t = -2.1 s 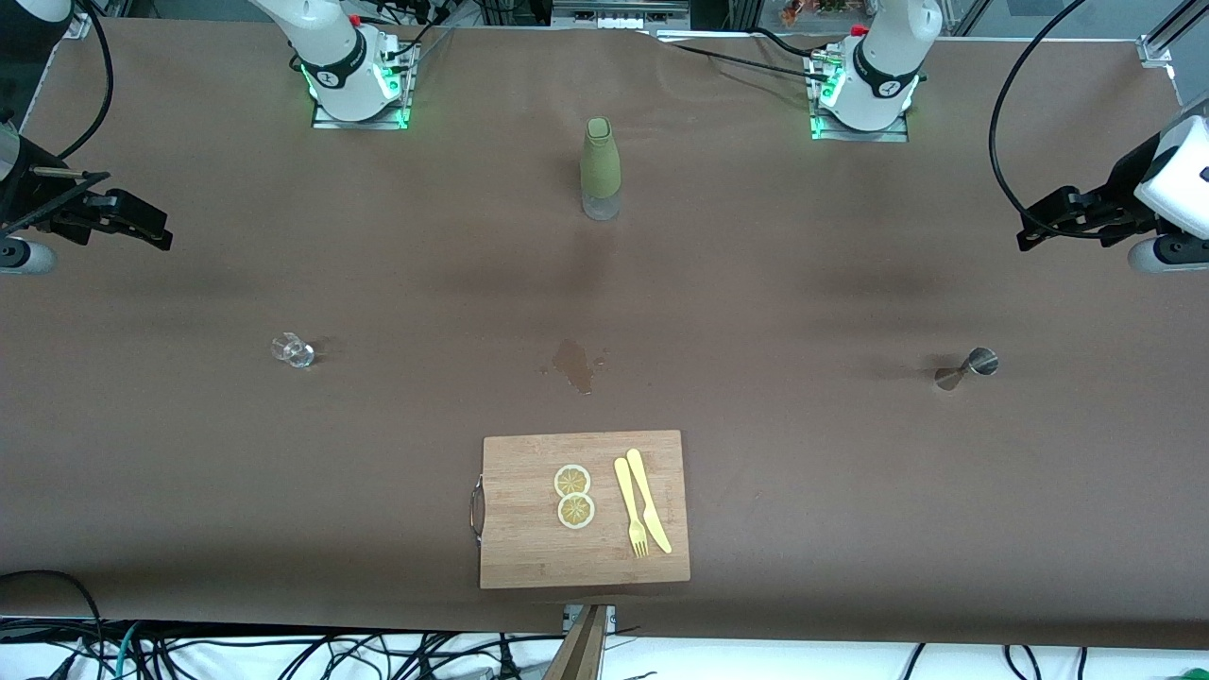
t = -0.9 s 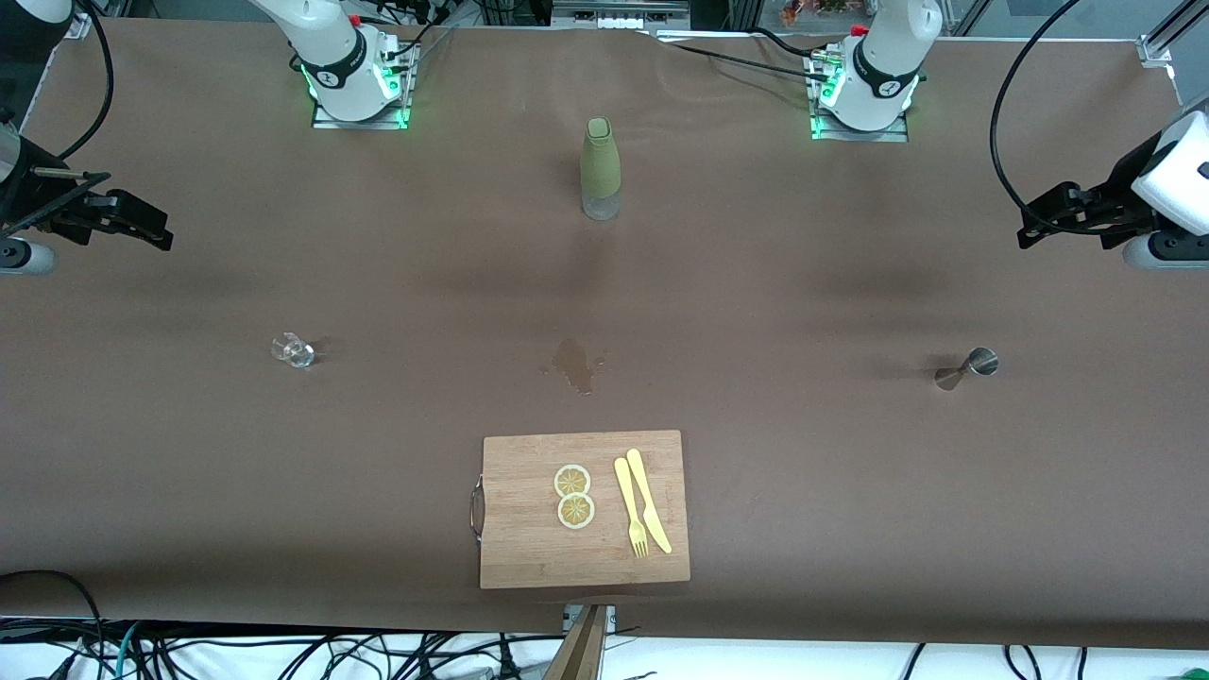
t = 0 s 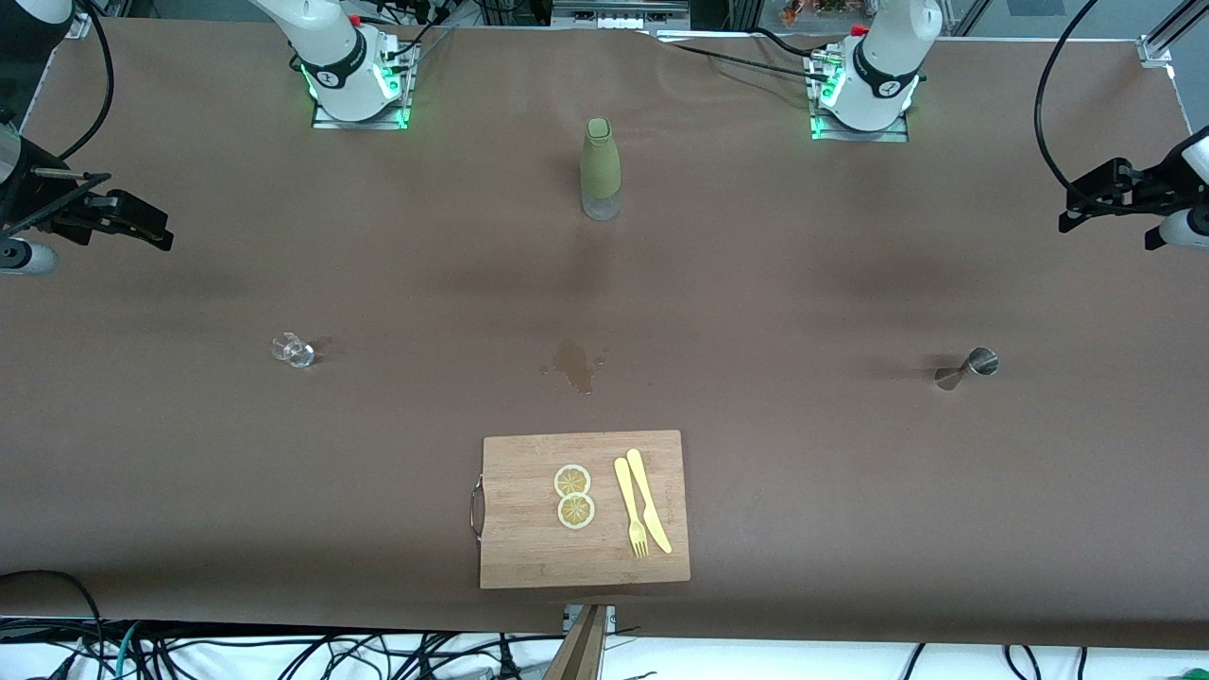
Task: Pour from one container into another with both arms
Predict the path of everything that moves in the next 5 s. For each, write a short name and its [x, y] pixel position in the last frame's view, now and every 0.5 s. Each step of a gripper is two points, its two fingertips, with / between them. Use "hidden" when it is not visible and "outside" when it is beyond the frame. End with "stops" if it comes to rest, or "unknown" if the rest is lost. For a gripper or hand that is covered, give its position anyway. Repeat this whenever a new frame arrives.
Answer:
robot's left gripper: [1062, 225]/[1140, 241] [1100, 219]/[1177, 239] [1137, 223]/[1205, 250] [1124, 241]/[1179, 274] [1097, 250]/[1143, 290] [1080, 265]/[1116, 309] [1051, 285]/[1079, 333] [1031, 297]/[1055, 346] [1014, 308]/[1037, 357] [1000, 318]/[1023, 366] [985, 330]/[1008, 377]
robot's right gripper: [90, 239]/[165, 244] [90, 239]/[166, 244] [90, 239]/[166, 244] [91, 239]/[166, 244] [127, 258]/[196, 258] [165, 307]/[223, 286] [175, 340]/[208, 299] [203, 366]/[217, 316] [229, 379]/[240, 328] [271, 382]/[282, 334] [281, 379]/[292, 331]

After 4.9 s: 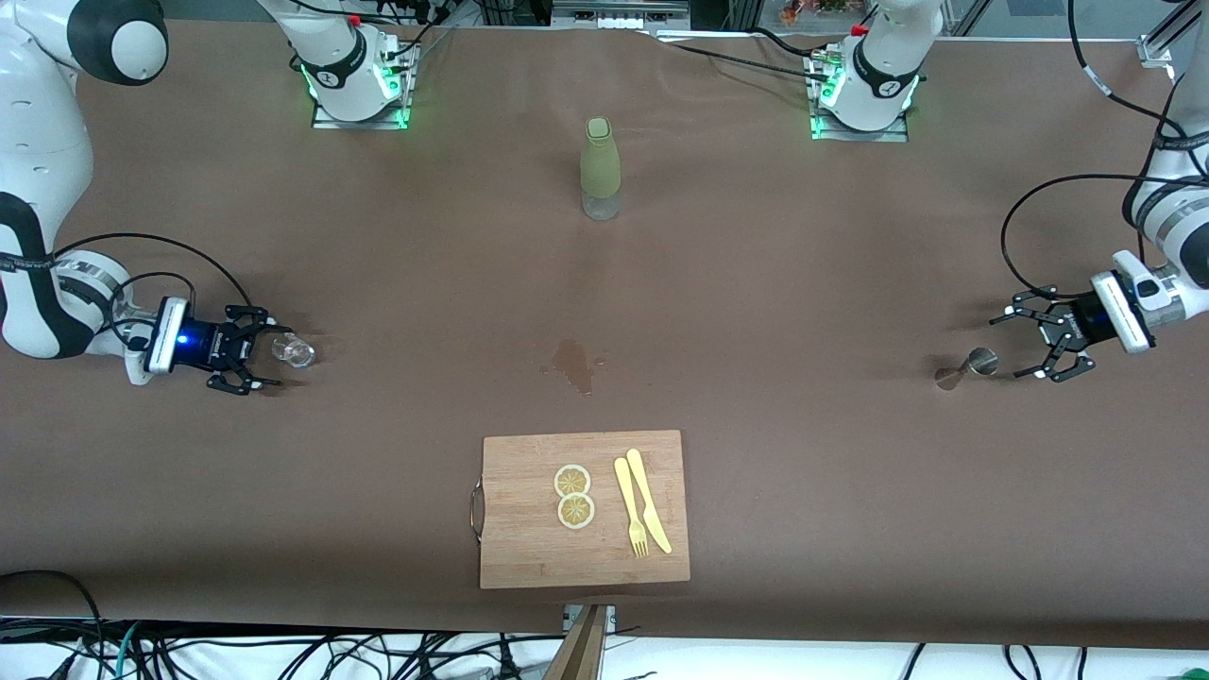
small clear glass: [293, 349] [293, 349] [293, 349] [293, 349] [293, 349] [293, 349] [297, 351] [313, 358] [329, 363] [344, 369] [378, 375]
metal jigger: [965, 368] [965, 368] [965, 368] [965, 368] [964, 368] [964, 368] [962, 369] [956, 371] [936, 376] [915, 382] [873, 387]
robot's left gripper: [991, 327]/[1014, 375] [974, 338]/[997, 384] [958, 347]/[981, 393] [942, 354]/[966, 400] [928, 362]/[949, 403] [926, 370]/[940, 399] [925, 383]/[927, 387] [927, 381]/[929, 386] [922, 378]/[924, 383] [883, 391]/[885, 396] [838, 397]/[839, 402]
robot's right gripper: [279, 380]/[289, 332] [289, 376]/[299, 328] [299, 375]/[307, 329] [304, 371]/[311, 334] [309, 365]/[313, 341] [310, 365]/[313, 341] [313, 366]/[317, 343] [333, 371]/[335, 347] [345, 378]/[345, 353] [364, 382]/[363, 357] [395, 389]/[394, 363]

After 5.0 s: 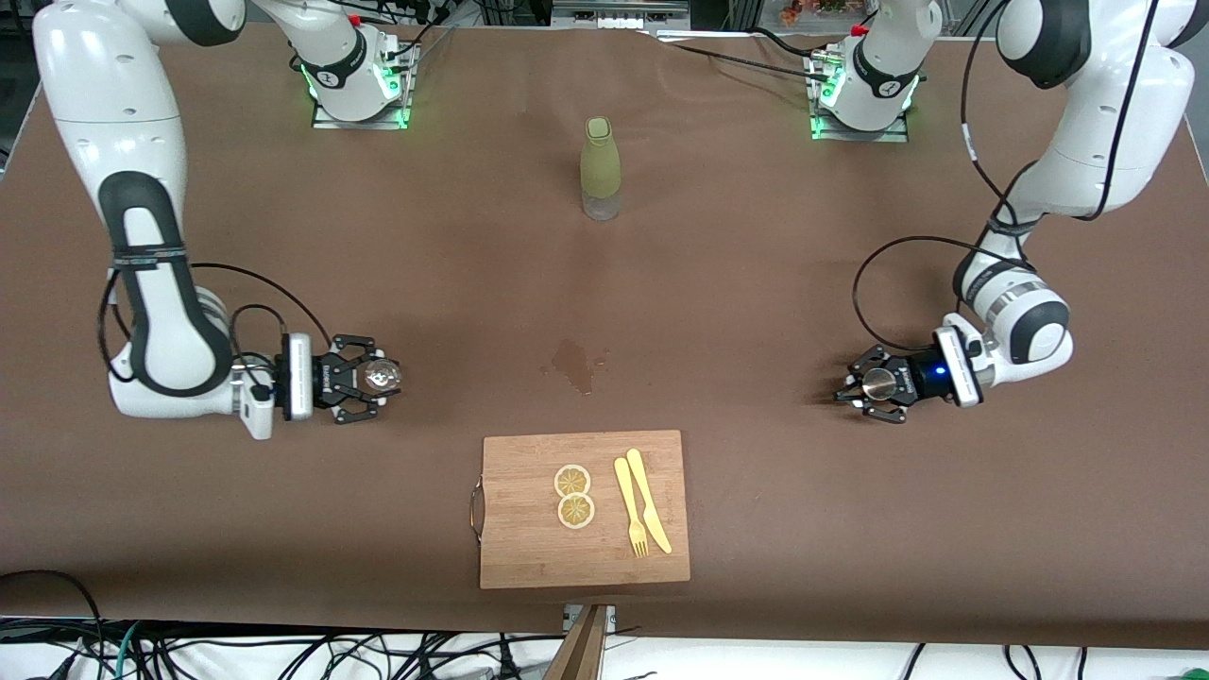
small clear glass: [382, 376] [436, 380] [490, 380] [516, 373] [540, 367] [561, 359] [578, 348] [590, 341] [598, 336] stops
metal jigger: [869, 387] [811, 387] [745, 380] [705, 366] [665, 353] [639, 342] [625, 338] stops
robot's left gripper: [834, 397]/[835, 402] [775, 398]/[777, 403] [710, 393]/[712, 398] [664, 384]/[666, 389] [628, 368]/[630, 373] [611, 354]/[614, 358] [601, 351]/[604, 355] stops
robot's right gripper: [399, 390]/[398, 364] [454, 394]/[453, 369] [505, 396]/[505, 370] [537, 396]/[539, 370] [555, 389]/[558, 362] [566, 378]/[570, 351] [575, 371]/[578, 344] [583, 364]/[586, 337] [587, 359]/[590, 333] stops

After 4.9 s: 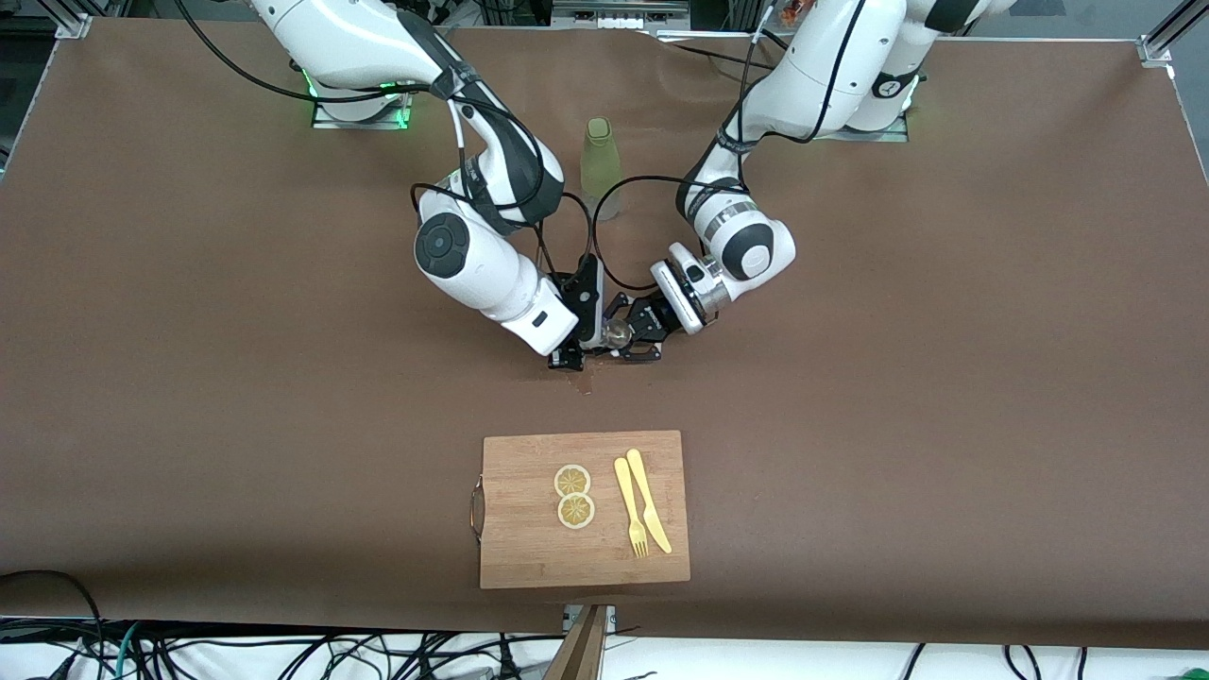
small clear glass: [604, 332] [606, 332] [608, 332] [608, 332] [608, 332] [603, 332] [561, 343] [500, 358] [395, 361] [319, 343] [305, 332]
metal jigger: [618, 338] [618, 338] [618, 338] [618, 338] [618, 338] [618, 340] [618, 342] [632, 354] [689, 382] [772, 387] [818, 373]
robot's left gripper: [592, 353]/[595, 357] [593, 353]/[595, 357] [594, 354]/[596, 358] [594, 354]/[597, 358] [594, 354]/[597, 359] [595, 355]/[598, 359] [596, 357]/[599, 361] [612, 371]/[615, 375] [663, 401]/[666, 405] [747, 408]/[750, 412] [785, 390]/[787, 395]
robot's right gripper: [588, 356]/[589, 331] [589, 354]/[589, 329] [586, 355]/[586, 331] [582, 358]/[582, 333] [582, 358]/[583, 333] [584, 355]/[586, 330] [561, 364]/[565, 337] [514, 378]/[518, 349] [428, 381]/[431, 352] [356, 348]/[356, 339] [346, 339]/[346, 331]

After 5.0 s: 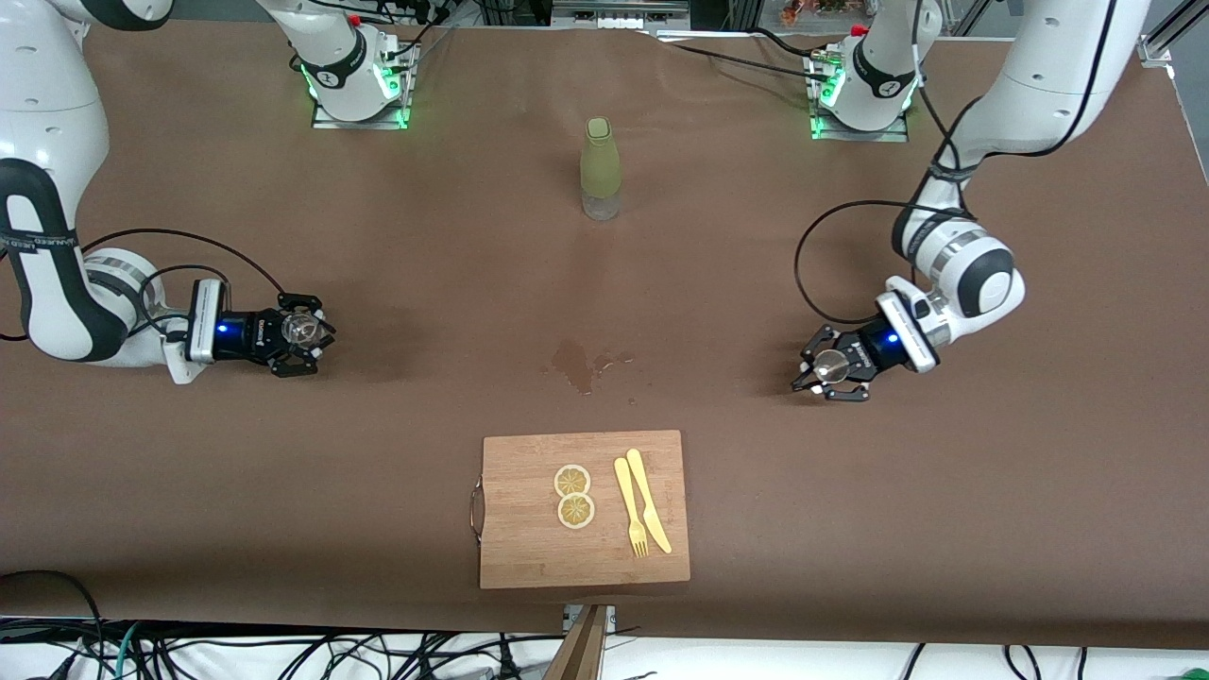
metal jigger: [822, 372] [879, 351] [922, 343] [939, 350] stops
robot's left gripper: [789, 389]/[792, 393] [849, 364]/[852, 369] [890, 353]/[892, 357] [907, 361]/[909, 366] [908, 364]/[910, 368] [905, 365]/[906, 370] [904, 364]/[907, 371] [903, 348]/[918, 384] [918, 341]/[938, 387] [953, 335]/[972, 381] [1005, 333]/[1019, 384]
robot's right gripper: [343, 338]/[344, 330] [333, 335]/[334, 328] [333, 338]/[334, 331] [335, 339]/[336, 332] [334, 344]/[336, 329] [318, 359]/[323, 314] [276, 351]/[278, 304] [201, 353]/[206, 299] [191, 359]/[214, 304] [184, 358]/[231, 320] [203, 333]/[264, 320]

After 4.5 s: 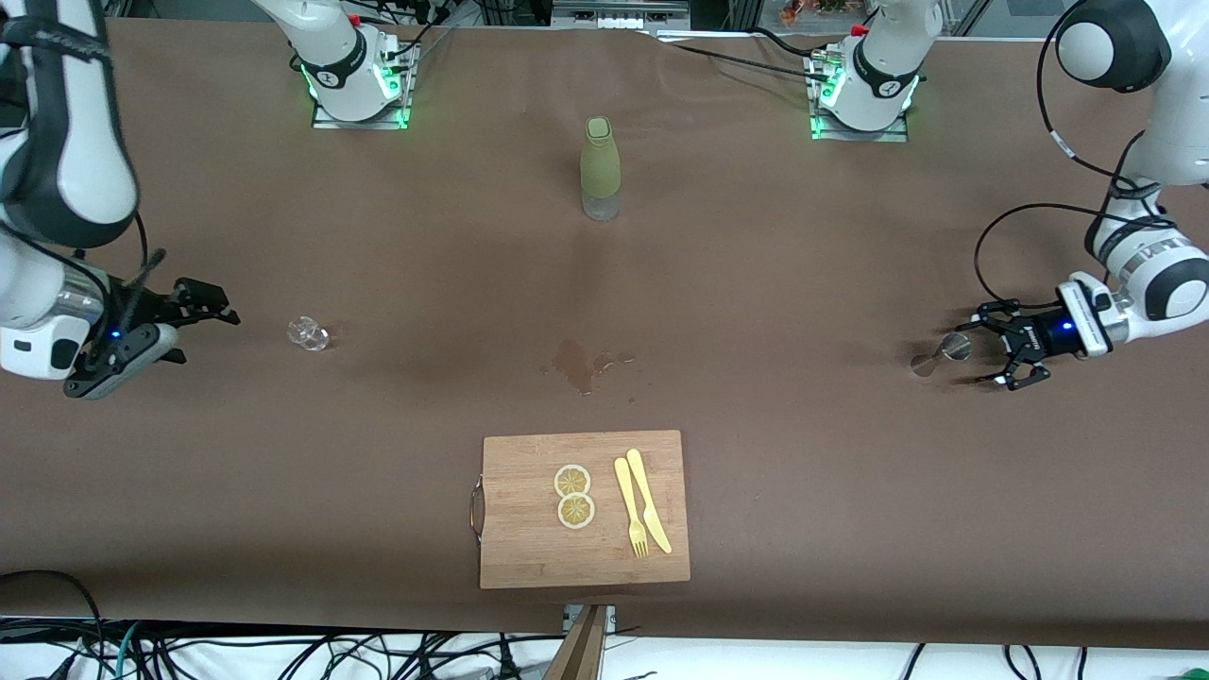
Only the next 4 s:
robot's left gripper: [956, 334]/[975, 381] [1010, 332]/[1025, 384] [1062, 310]/[1077, 368] [1053, 294]/[1080, 349] [1021, 296]/[1064, 337] [1016, 292]/[1073, 318] [1017, 264]/[1093, 279] [1043, 241]/[1118, 248] [1028, 250]/[1103, 256]
robot's right gripper: [183, 357]/[232, 321] [204, 330]/[265, 319] [193, 297]/[260, 299] [124, 242]/[195, 253] [86, 207]/[158, 221] [85, 215]/[156, 228] stops

